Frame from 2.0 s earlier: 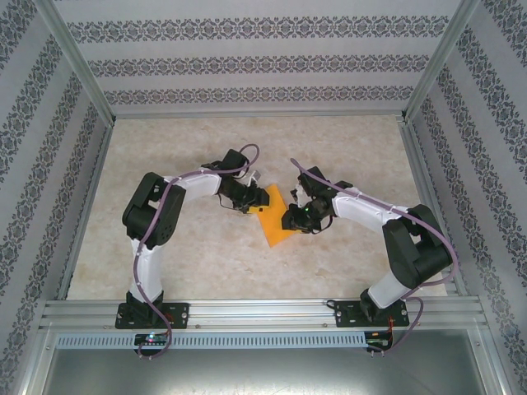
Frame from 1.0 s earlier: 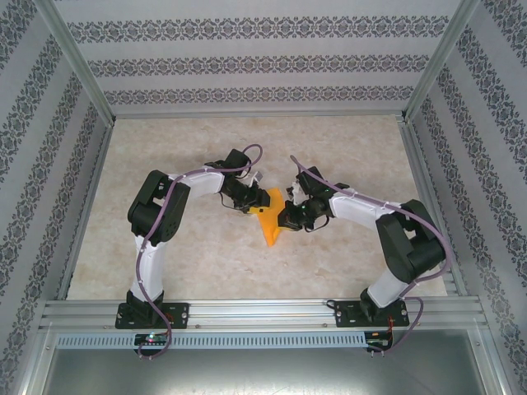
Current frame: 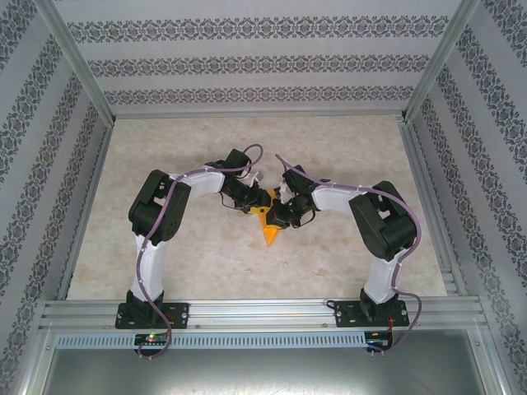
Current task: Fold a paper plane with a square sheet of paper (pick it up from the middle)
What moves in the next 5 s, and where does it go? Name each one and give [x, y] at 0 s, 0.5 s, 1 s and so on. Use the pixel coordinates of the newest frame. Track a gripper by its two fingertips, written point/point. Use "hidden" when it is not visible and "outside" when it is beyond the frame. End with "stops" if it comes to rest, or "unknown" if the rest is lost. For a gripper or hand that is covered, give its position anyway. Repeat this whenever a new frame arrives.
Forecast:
robot's left gripper: [263, 212]/[271, 209] [263, 212]/[271, 209] [263, 212]/[271, 209] [264, 212]/[271, 209] [264, 212]/[271, 209] [264, 212]/[272, 209] [263, 211]/[272, 208] [255, 205]/[260, 204] [263, 213]/[264, 213] [265, 217]/[266, 217] [265, 221]/[265, 221]

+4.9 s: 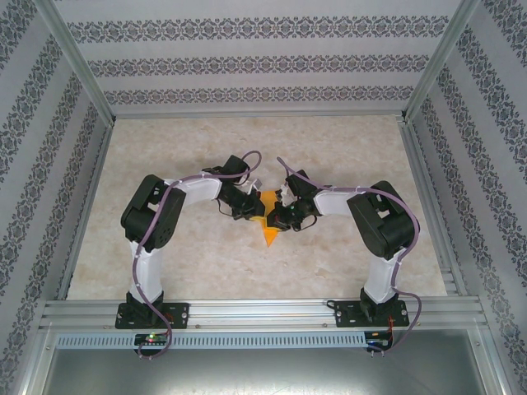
robot's right gripper: [267, 227]/[267, 227] [268, 227]/[268, 227] [270, 227]/[270, 227] [277, 226]/[277, 226] [286, 223]/[286, 223] [280, 216]/[280, 217] [288, 217]/[288, 217] [300, 213]/[300, 213] [278, 223]/[278, 223] [276, 231]/[276, 231] [272, 234]/[273, 234]

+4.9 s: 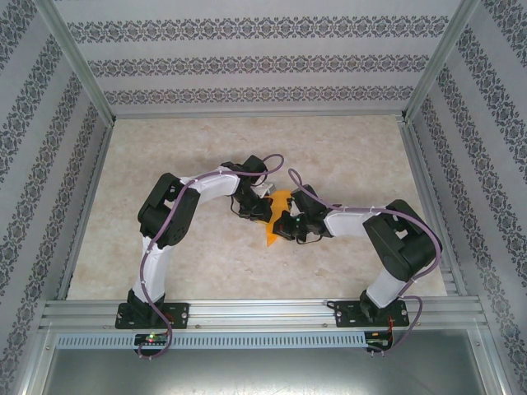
robot's right gripper: [273, 233]/[273, 233] [269, 238]/[269, 238] [266, 241]/[266, 242] [264, 245]/[264, 245] [272, 231]/[272, 231] [276, 233]/[276, 233] [284, 214]/[284, 214] [293, 216]/[293, 216] [299, 214]/[301, 215] [293, 215]/[297, 217] [289, 213]/[293, 215]

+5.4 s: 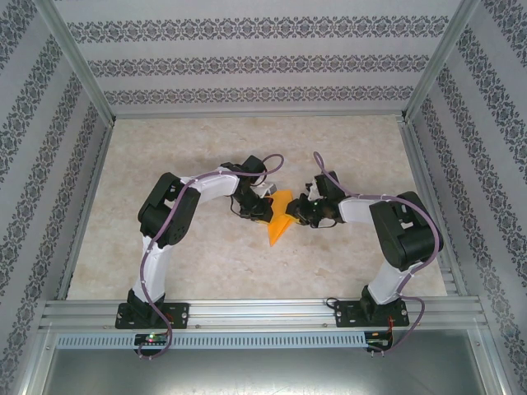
robot's right gripper: [285, 213]/[288, 216] [286, 220]/[286, 220] [282, 218]/[283, 218] [280, 214]/[282, 215] [280, 217]/[280, 218] [277, 214]/[277, 215] [275, 214]/[275, 215] [278, 216]/[280, 217] [278, 221]/[281, 223] [277, 226]/[277, 227] [273, 226]/[274, 226]

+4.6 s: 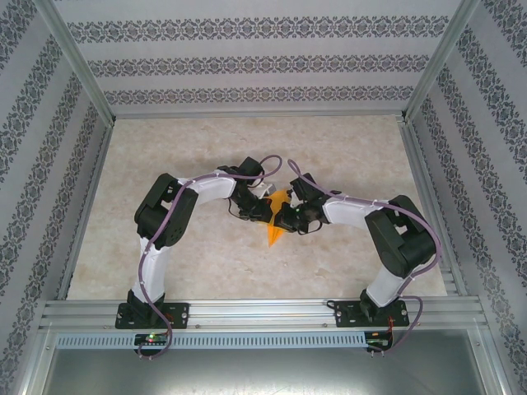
robot's left gripper: [269, 225]/[269, 225] [269, 225]/[269, 225] [269, 225]/[269, 225] [269, 225]/[269, 225] [269, 224]/[269, 224] [269, 224]/[269, 224] [266, 223]/[267, 223] [261, 222]/[264, 221] [256, 217]/[259, 217] [255, 218]/[257, 217] [260, 224]/[263, 223]

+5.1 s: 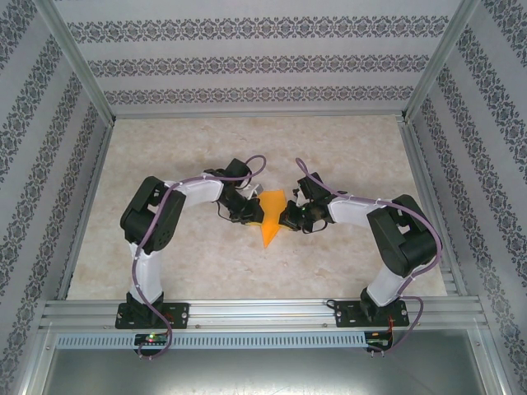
robot's right gripper: [280, 224]/[280, 224] [280, 224]/[280, 224] [270, 216]/[270, 216] [269, 216]/[270, 216] [270, 222]/[270, 222] [267, 221]/[267, 221] stops

